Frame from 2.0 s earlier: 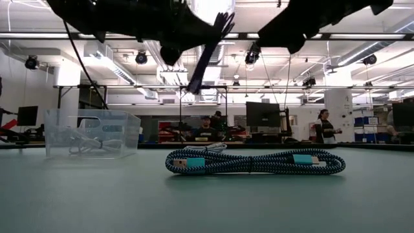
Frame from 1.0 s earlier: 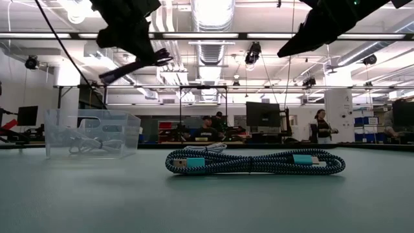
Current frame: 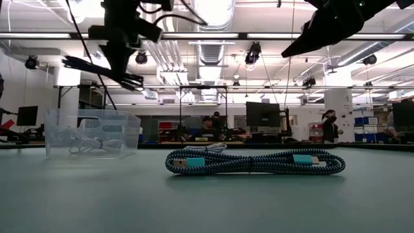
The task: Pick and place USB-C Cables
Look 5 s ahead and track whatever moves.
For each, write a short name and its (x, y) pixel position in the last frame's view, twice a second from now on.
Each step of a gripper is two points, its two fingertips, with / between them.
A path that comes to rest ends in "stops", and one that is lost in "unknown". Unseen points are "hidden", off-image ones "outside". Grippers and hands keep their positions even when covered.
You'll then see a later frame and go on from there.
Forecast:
dark purple coiled cable: (103, 72) (98, 76) (100, 98) (103, 101) (104, 111) (102, 121) (101, 126) (101, 131) (103, 145) stops
robot's left gripper: (119, 80)/(119, 80) (104, 78)/(102, 77) (106, 98)/(104, 98) (109, 101)/(107, 101) (106, 113)/(105, 113) (110, 117)/(109, 117) (108, 125)/(107, 125) (111, 125)/(108, 125) (114, 124)/(107, 125) (125, 113)/(119, 115) (156, 84)/(151, 86)

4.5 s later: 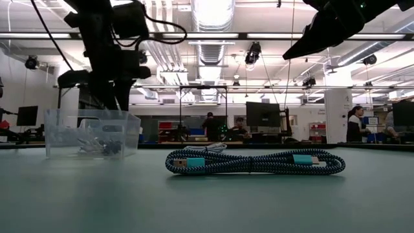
robot's left gripper: (125, 113)/(119, 115) (156, 84)/(151, 86) (203, 35)/(202, 36) (220, 58)/(220, 58) (230, 88)/(232, 88) (222, 109)/(224, 110) (215, 126)/(217, 127) (209, 133)/(213, 135) (205, 135)/(211, 138) (203, 145)/(209, 149) (204, 147)/(206, 148)
robot's right gripper: (288, 53)/(286, 55) (288, 53)/(286, 55) (288, 47)/(284, 49) (302, 26)/(297, 31) (309, 23)/(303, 28) (315, 21)/(309, 26) stops

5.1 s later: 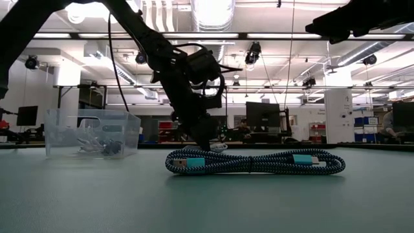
white coiled cable: (205, 149) (205, 149) (208, 113) (192, 79) (154, 79) (125, 90) (111, 100) (109, 112) (107, 121) (105, 127) (103, 128)
robot's left gripper: (205, 147)/(206, 148) (205, 146)/(205, 147) (213, 111)/(214, 111) (196, 70)/(196, 69) (151, 80)/(151, 80) (125, 91)/(124, 92) (114, 100)/(114, 100) (113, 107)/(113, 107) (110, 119)/(110, 120) (112, 126)/(112, 126) (111, 128)/(111, 128)

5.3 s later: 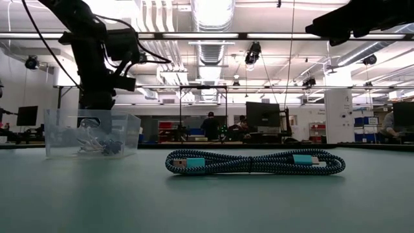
white coiled cable: (102, 129) (102, 129) (102, 131) (100, 137) (99, 141) stops
robot's left gripper: (110, 128)/(109, 129) (109, 128)/(109, 129) (109, 128)/(109, 129) (109, 128)/(109, 129) (109, 127)/(109, 130) (121, 116)/(122, 118) (141, 96)/(142, 96) (169, 58)/(169, 54) (171, 48)/(170, 43) (174, 47)/(173, 41) (174, 45)/(172, 39)
robot's right gripper: (315, 22)/(309, 28) (315, 22)/(309, 28) (315, 23)/(309, 28) (315, 23)/(309, 28) (315, 23)/(309, 28) (315, 22)/(309, 28) (314, 20)/(308, 26) (305, 6)/(296, 17) (281, 1)/(271, 16) (275, 41)/(264, 56) (283, 118)/(271, 122)

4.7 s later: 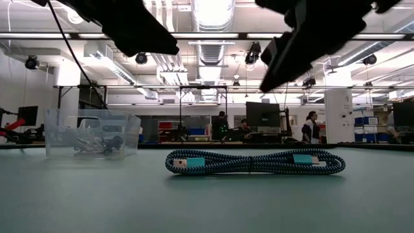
teal and black braided cable: (255, 162) (255, 162) (255, 162) (255, 162) (243, 112) (249, 32) (247, 1) (239, 0) (237, 0) (236, 0) (223, 4)
robot's left gripper: (175, 48)/(173, 42) (174, 45)/(172, 38) (174, 45)/(172, 38) (174, 45)/(172, 39) (177, 39)/(175, 33) (182, 10)/(179, 3) outside outside outside outside outside
robot's right gripper: (280, 70)/(268, 82) (282, 147)/(271, 146) (279, 165)/(272, 162) (275, 164)/(275, 164) (269, 125)/(268, 125) outside outside outside outside outside outside

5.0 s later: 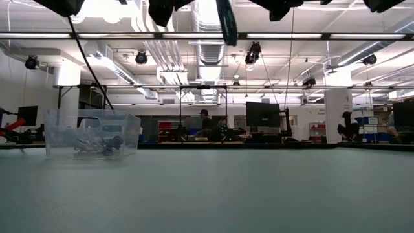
teal and black braided cable: (223, 4) (180, 25) (134, 60) (101, 77) (95, 91) (102, 107) (99, 116) (99, 121) (99, 128) (99, 137) (98, 140)
robot's left gripper: outside (183, 15)/(184, 14) (140, 56)/(140, 56) (107, 76)/(107, 76) (104, 93)/(105, 92) (110, 109)/(111, 109) (104, 117)/(105, 117) (108, 120)/(109, 120) (109, 123)/(110, 123) stops
robot's right gripper: outside outside outside (264, 0)/(264, 3) (268, 15)/(267, 16) (270, 17)/(269, 18) stops

